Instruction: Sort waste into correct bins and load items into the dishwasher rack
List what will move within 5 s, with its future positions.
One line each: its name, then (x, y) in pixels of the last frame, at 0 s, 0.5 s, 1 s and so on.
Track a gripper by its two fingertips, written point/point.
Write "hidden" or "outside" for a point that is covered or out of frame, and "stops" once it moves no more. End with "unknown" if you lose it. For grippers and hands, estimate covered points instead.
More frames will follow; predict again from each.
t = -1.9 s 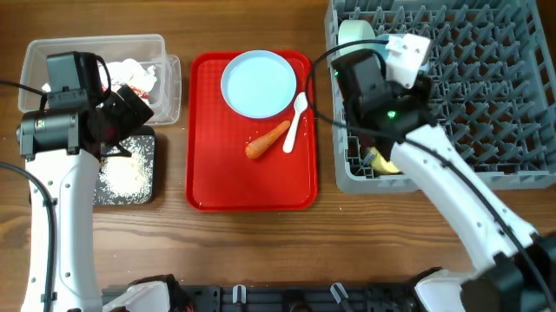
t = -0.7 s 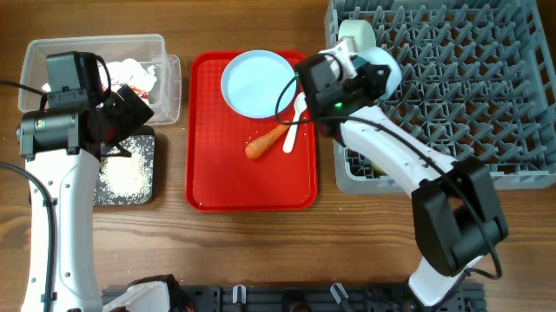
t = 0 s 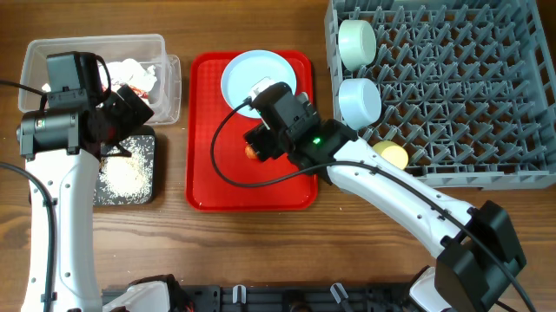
light blue plate: (258, 83) (258, 83) (258, 83) (258, 83) (251, 83) (244, 83) stops
orange carrot: (266, 140) (266, 140) (266, 140) (266, 140) (249, 140) (231, 141) (230, 144) (216, 146) (144, 139) (137, 146) (129, 153)
robot's left gripper: (101, 143)/(139, 110) (101, 143)/(139, 110) (101, 143)/(139, 110) (101, 143)/(139, 110) (100, 139)/(138, 106) (121, 136)/(162, 110) (217, 143)/(248, 151) (231, 157)/(234, 158) (126, 149)/(129, 145) (119, 166)/(124, 148) (160, 115)/(201, 100)
robot's right gripper: (255, 134)/(291, 107) (227, 119)/(269, 115) (241, 130)/(278, 134) (246, 137)/(279, 141) (240, 143)/(261, 144) (235, 127)/(276, 120) (326, 86)/(369, 95) (325, 87)/(369, 95) (326, 87)/(370, 93) (327, 88)/(371, 94) (306, 51)/(344, 56)

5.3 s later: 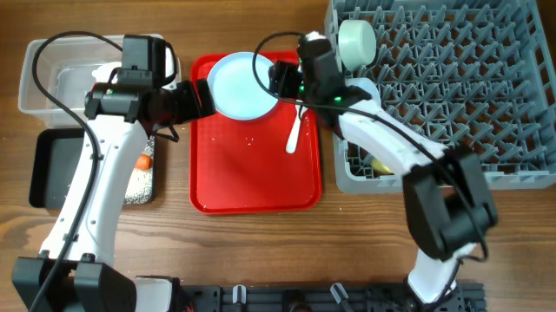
light blue plate: (244, 85) (282, 61) (319, 37) (350, 33) (375, 43) (400, 53) (410, 57) stops
white plastic spoon: (298, 121) (298, 121) (298, 121) (298, 121) (298, 121) (298, 121) (296, 115) (293, 105) (289, 96) (393, 105) (425, 114)
robot's right gripper: (271, 70)/(298, 76) (282, 94)/(287, 95) (305, 62)/(305, 62) (455, 32)/(455, 32) (417, 48)/(458, 40) (274, 96)/(318, 92) (276, 122)/(308, 131) (286, 117)/(292, 118) (280, 113)/(281, 113) (419, 98)/(420, 99) (430, 118)/(431, 119)

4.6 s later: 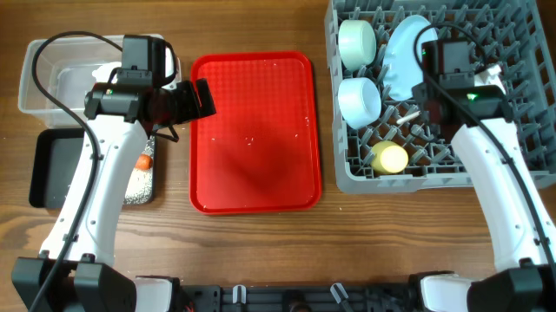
white plastic spoon: (427, 109) (424, 116) (420, 123) (411, 129) (402, 134) stops
robot's left gripper: (169, 113)/(212, 101) (169, 113)/(212, 101) (169, 113)/(212, 101) (169, 113)/(212, 101) (169, 113)/(212, 101) (169, 113)/(212, 101) (169, 113)/(212, 101) (169, 113)/(212, 101) (169, 113)/(212, 101) (169, 113)/(212, 101) (173, 92)/(216, 84)
robot's right gripper: (440, 104)/(441, 105) (428, 117)/(430, 122) (430, 92)/(455, 124) (401, 124)/(419, 137) (390, 112)/(408, 125) (409, 134)/(462, 138) (455, 131)/(518, 139) (401, 157)/(448, 157) (383, 163)/(428, 156) stops

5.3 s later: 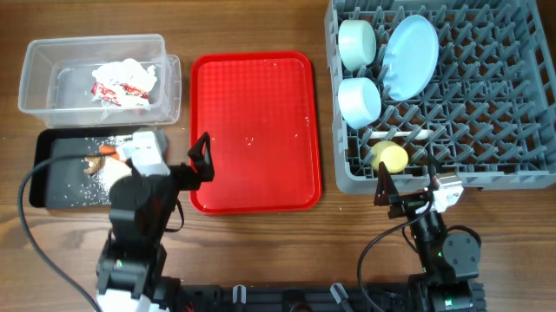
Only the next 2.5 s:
robot's left gripper: (163, 137)/(206, 135) (135, 157)/(180, 155) (148, 166)/(189, 163) stops

